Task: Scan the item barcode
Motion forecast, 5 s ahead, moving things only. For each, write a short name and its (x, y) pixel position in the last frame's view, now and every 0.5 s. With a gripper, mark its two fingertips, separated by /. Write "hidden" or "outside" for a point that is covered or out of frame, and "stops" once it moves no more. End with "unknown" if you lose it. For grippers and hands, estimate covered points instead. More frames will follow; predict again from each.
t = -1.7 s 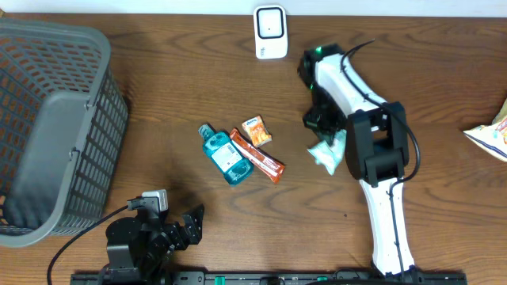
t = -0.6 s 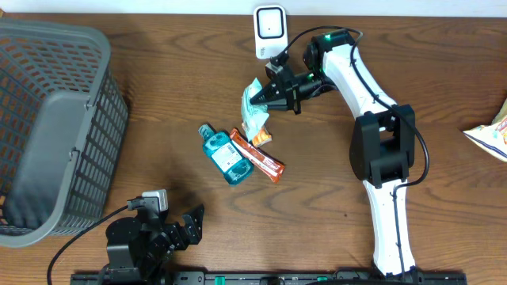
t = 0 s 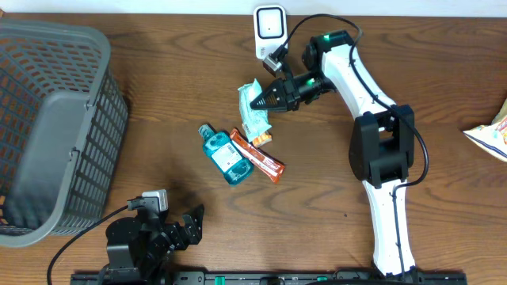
light teal packet: (253, 110) (252, 92) (250, 73) (238, 32) hidden hidden (460, 102) stops
robot's right gripper: (253, 108)/(253, 108) (278, 112)/(278, 112) (269, 91)/(269, 91) (242, 39)/(242, 39) (261, 17)/(261, 17) (272, 36)/(272, 36) (399, 54)/(399, 54) (463, 97)/(478, 102) (454, 33)/(487, 54) (306, 73)/(337, 82) (256, 121)/(287, 112)

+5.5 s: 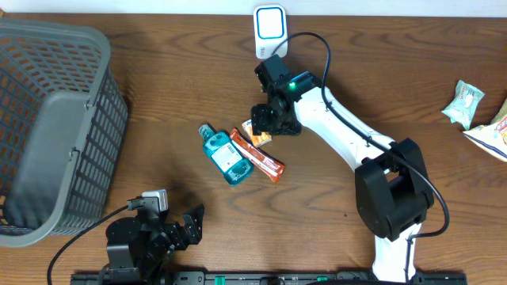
small orange packet: (257, 131) (256, 131) (257, 131) (281, 127) (288, 132) (290, 140) (290, 154) (291, 173) (275, 166) (265, 117) (270, 43)
robot's right gripper: (255, 130)/(279, 131) (259, 130)/(274, 142) (263, 136)/(263, 136) (292, 129)/(292, 129) (294, 136)/(294, 136) (296, 145)/(296, 145) (298, 157)/(298, 157) (304, 176)/(305, 176) (276, 167)/(276, 167) (268, 111)/(268, 111) (283, 28)/(283, 28)

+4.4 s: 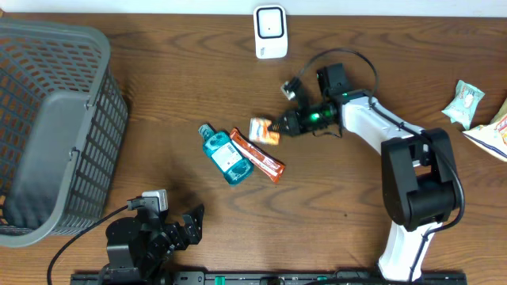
small orange packet: (264, 131) (269, 58) (270, 15) (277, 19) hidden (468, 146) (472, 144) (477, 142) (481, 141) stops
yellow and white snack bag: (492, 136) (492, 136) (492, 136) (492, 136) (493, 135) (497, 129) stops
robot's right gripper: (269, 124)/(269, 124) (279, 42)/(279, 42) (280, 16)/(280, 16) (291, 30)/(291, 30) (429, 59)/(429, 59) (476, 142)/(476, 142) (496, 125)/outside (407, 61)/(419, 94) (259, 121)/(277, 98) (247, 145)/(258, 128) (236, 156)/(243, 145)

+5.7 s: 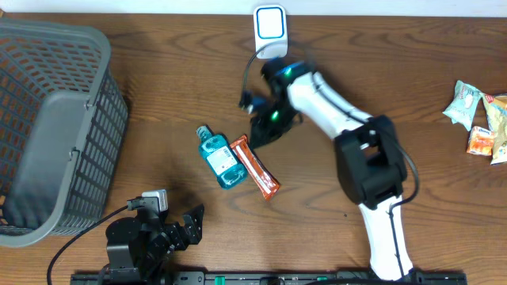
long red snack bar: (255, 167) (255, 167) (254, 169) (247, 179) (239, 186) (246, 183) (273, 158) (273, 160) (279, 159) (304, 155) (311, 132)
blue mouthwash bottle: (221, 158) (221, 158) (220, 159) (215, 160) (209, 162) (205, 163) stops
robot's right gripper: (254, 144)/(254, 144) (266, 122)/(285, 119) (237, 160)/(250, 154) (236, 167)/(245, 162) (229, 175)/(235, 172) (245, 172)/(245, 172) (268, 144)/(285, 143) (259, 141)/(289, 138) (265, 146)/(265, 146) (295, 134)/(295, 134) (312, 114)/(312, 114)

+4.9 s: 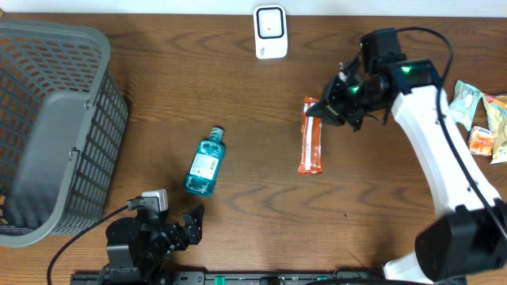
long red snack bar: (311, 135) (311, 111) (280, 57) hidden hidden hidden hidden hidden (462, 140) stops
robot's right gripper: (310, 114)/(310, 114) (303, 87)/(303, 87) (270, 38)/(270, 38) (269, 0)/(269, 0) outside outside (293, 15)/(293, 15) (421, 80)/(421, 80) (453, 106)/(478, 117) (383, 50)/(409, 78) (251, 96)/(282, 113)

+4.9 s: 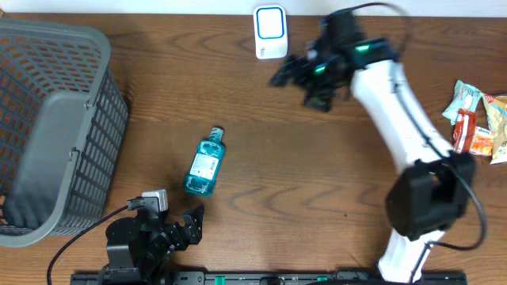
blue mouthwash bottle: (204, 163) (204, 163) (204, 163) (194, 152) (178, 134) (177, 132) (177, 132) (183, 133) (211, 138) (240, 142) (257, 145)
robot's right gripper: (269, 85)/(299, 103) (214, 130)/(245, 144) (198, 142)/(228, 155) (203, 147)/(215, 153) (222, 148)/(222, 148) (199, 137)/(226, 117) (176, 142)/(194, 112) (177, 148)/(193, 122) (216, 158)/(230, 140) (256, 166)/(273, 149) (232, 144)/(260, 120)

